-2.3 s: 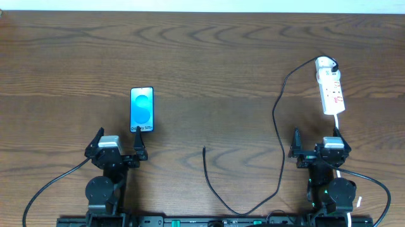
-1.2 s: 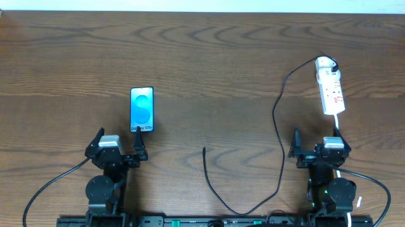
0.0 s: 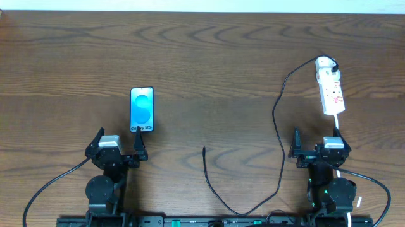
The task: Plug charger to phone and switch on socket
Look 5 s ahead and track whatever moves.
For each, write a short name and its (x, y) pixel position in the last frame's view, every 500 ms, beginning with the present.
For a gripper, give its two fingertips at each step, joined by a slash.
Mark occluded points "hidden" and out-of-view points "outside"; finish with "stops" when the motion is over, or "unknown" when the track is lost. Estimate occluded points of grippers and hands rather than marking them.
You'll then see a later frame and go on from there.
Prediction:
robot's left gripper: (103, 130)/(138, 131) (103, 130)/(138, 131) (103, 130)/(138, 131) (103, 130)/(138, 131) (103, 130)/(138, 131) (103, 130)/(138, 131) (103, 129)/(138, 130) (103, 129)/(138, 130) (102, 131)/(137, 131) (95, 127)/(132, 128) (95, 111)/(133, 111)

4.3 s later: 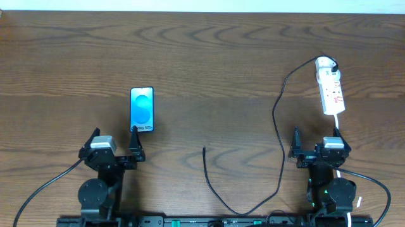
robot's left gripper: (99, 129)/(135, 130) (94, 119)/(132, 119) (98, 107)/(135, 107) (96, 91)/(134, 93) (103, 94)/(138, 95) (108, 105)/(141, 107) (110, 104)/(141, 106) (111, 103)/(140, 105) (116, 100)/(145, 102) (117, 98)/(146, 99) (120, 100)/(148, 101)

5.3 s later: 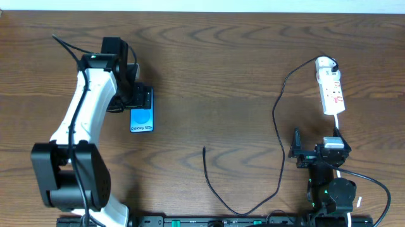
robot's left gripper: (123, 104)/(150, 105) (127, 107)/(152, 108) (129, 111)/(154, 111) (130, 108)/(155, 108) (131, 105)/(155, 105) stops

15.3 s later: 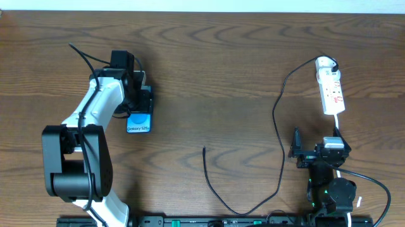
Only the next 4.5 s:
blue-screen smartphone: (139, 109) (159, 107) (175, 97) (183, 91) (187, 87) (189, 85) stops
robot's left gripper: (132, 107)/(152, 108) (153, 106)/(171, 105) (171, 99)/(184, 94) (183, 92)/(191, 80) (187, 92)/(191, 74) (189, 94)/(191, 72) stops

